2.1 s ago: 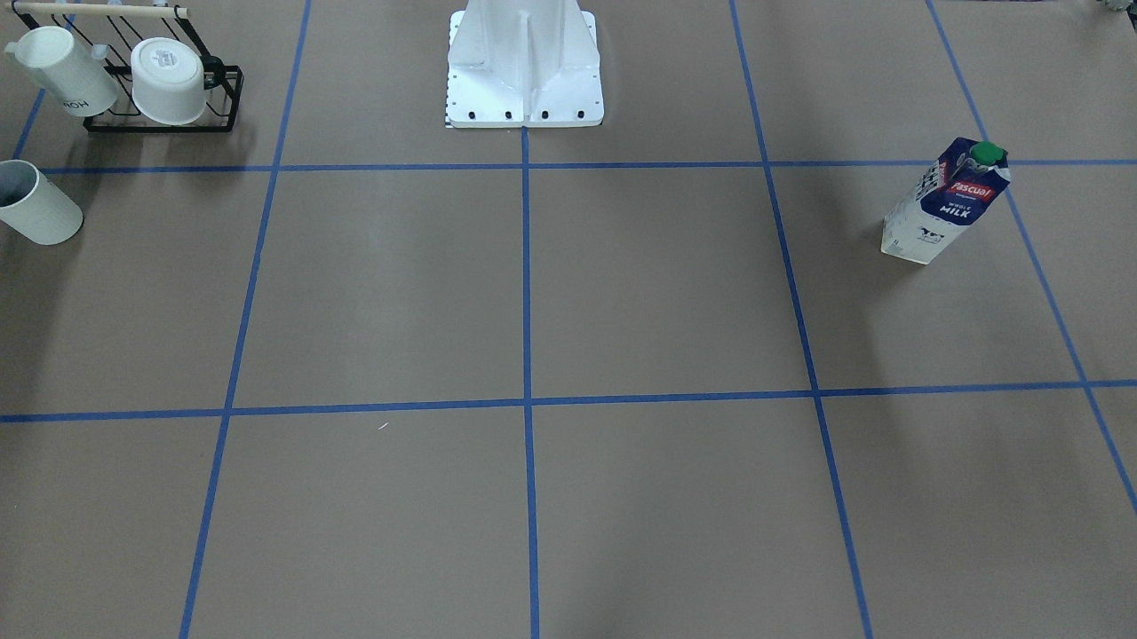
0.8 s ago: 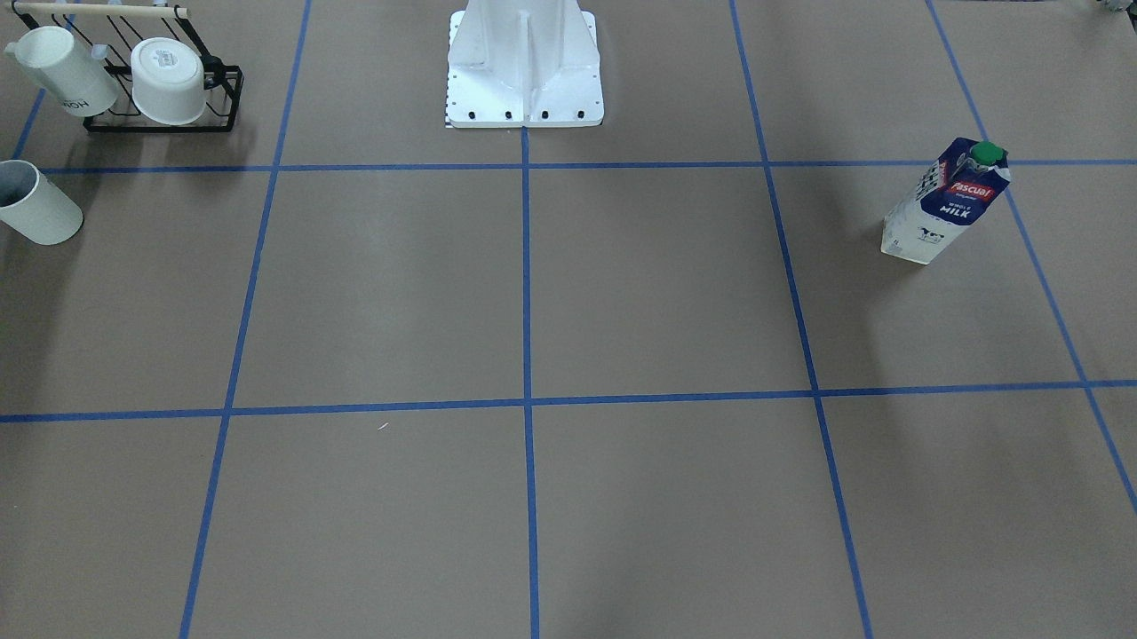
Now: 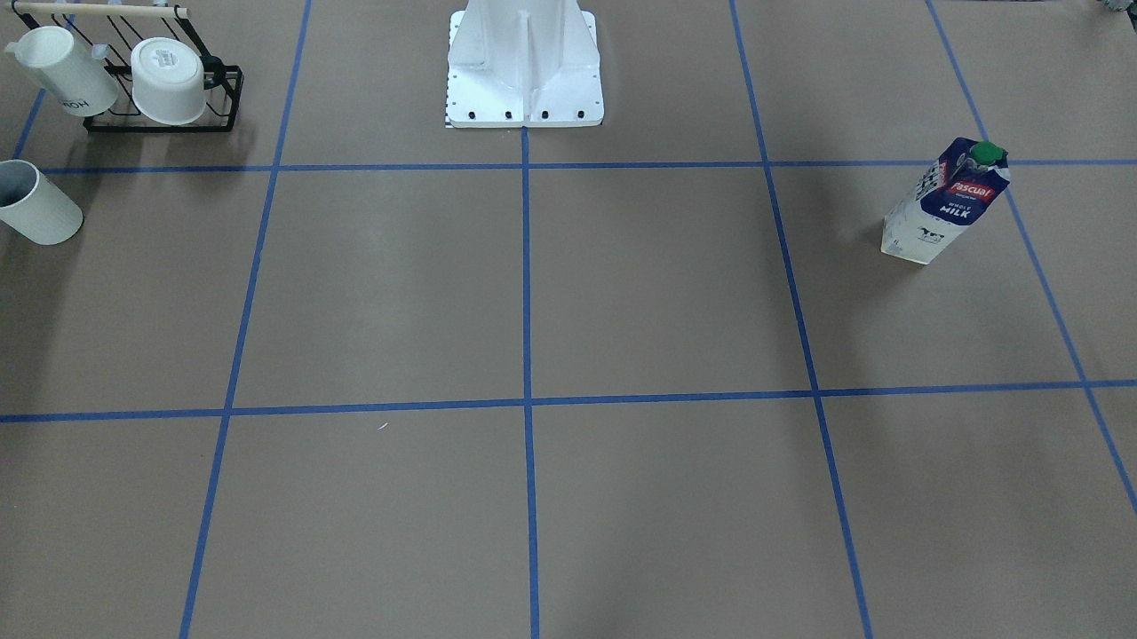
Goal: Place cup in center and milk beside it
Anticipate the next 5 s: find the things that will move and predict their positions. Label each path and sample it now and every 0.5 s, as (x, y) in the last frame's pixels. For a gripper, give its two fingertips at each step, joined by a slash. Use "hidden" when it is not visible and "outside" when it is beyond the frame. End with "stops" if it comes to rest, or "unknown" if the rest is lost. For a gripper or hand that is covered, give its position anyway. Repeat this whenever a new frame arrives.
white mug: (35, 202) (35, 202) (35, 202) (35, 202) (35, 202) (35, 202) (38, 214) (44, 244) (51, 273) (178, 311) (347, 352)
robot's right gripper: outside outside outside outside (0, 186)/outside (16, 182)/outside (22, 194)/outside (11, 210)/(8, 211) (3, 255)/(0, 256) (108, 321)/(105, 321) (374, 357)/(370, 357)

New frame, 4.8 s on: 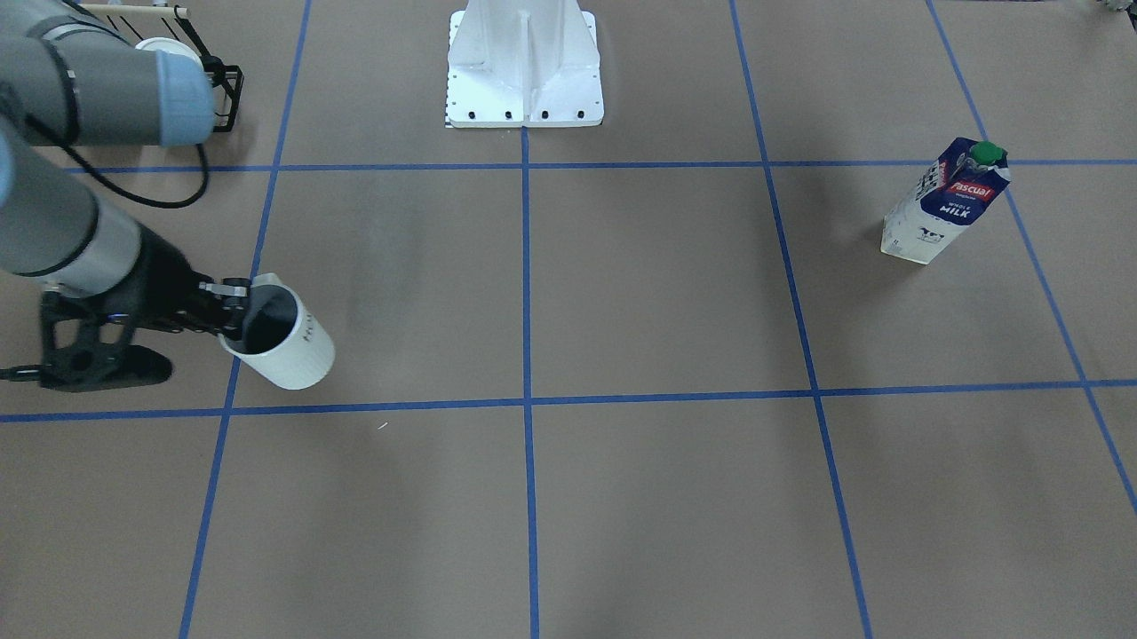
white mug: (279, 334) (416, 370) (507, 393) stops
robot's left gripper: outside outside outside outside outside (1080, 183)/(1009, 165) (1034, 154)/(963, 136) (1029, 156)/(961, 140) (1027, 167)/(959, 151) (1012, 177)/(947, 159) (991, 178)/(928, 161)
robot's right gripper: (245, 333)/(241, 334) (448, 388)/(445, 388) (484, 382)/(480, 382) (488, 382)/(467, 379) (480, 386)/(412, 379) (387, 378)/(313, 373) (352, 381)/(279, 376) (345, 381)/(273, 375) stops

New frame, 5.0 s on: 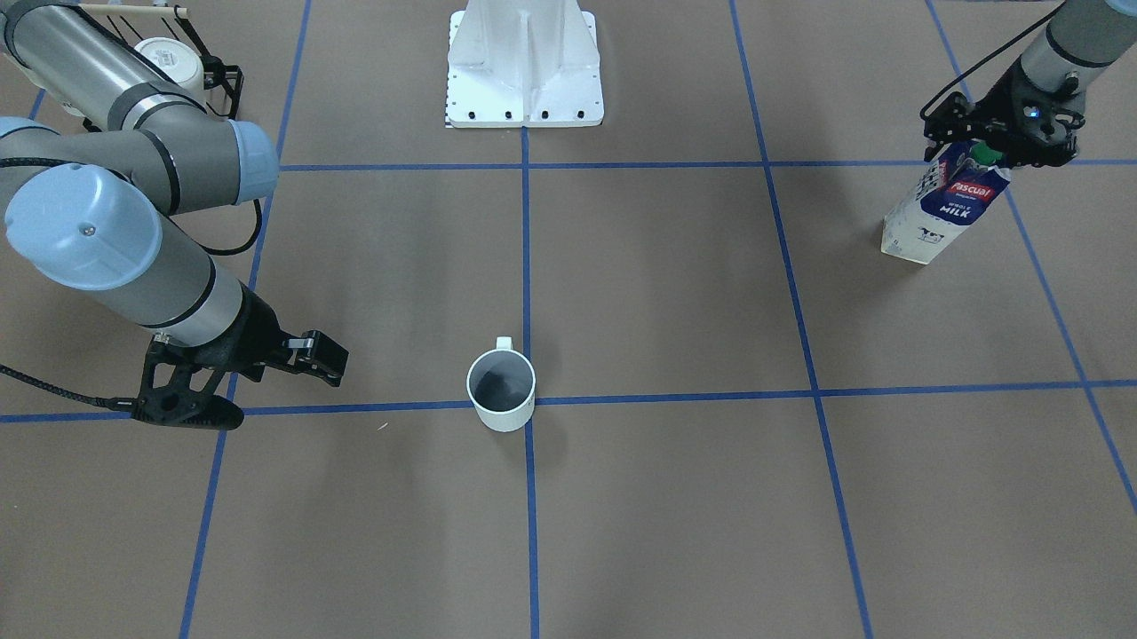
blue and white milk carton: (943, 202) (943, 202) (940, 207) (935, 213) (889, 235) (771, 284) (653, 334) (596, 358) (585, 364) (574, 370) (572, 371)
robot's left gripper: (990, 178)/(928, 161) (990, 181)/(930, 165) (979, 184)/(938, 174) (980, 182)/(945, 172) (949, 206)/(911, 197) (837, 251)/(796, 248) (669, 316)/(628, 318) (616, 341)/(576, 343) (604, 348)/(566, 350) (615, 351)/(545, 358) (716, 317)/(634, 326)

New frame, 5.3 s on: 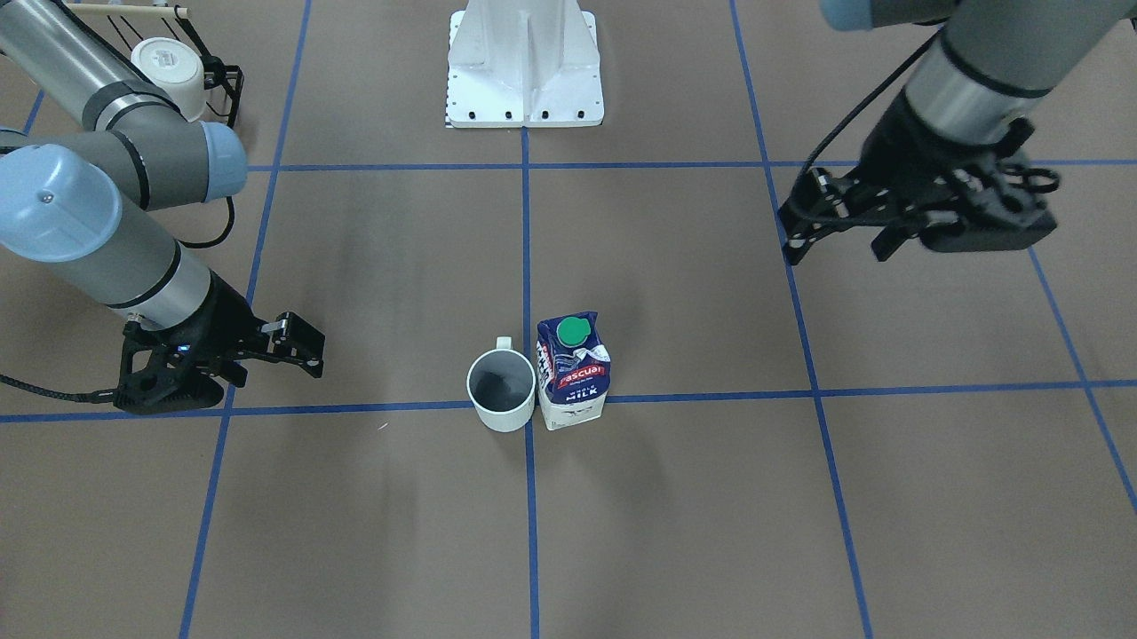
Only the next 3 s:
robot's left gripper: (878, 254)/(796, 257) (1090, 240)/(1009, 235) outside/(1111, 242) outside stops
robot's right gripper: (315, 372)/(245, 380) (144, 400)/(68, 408) outside outside outside outside outside

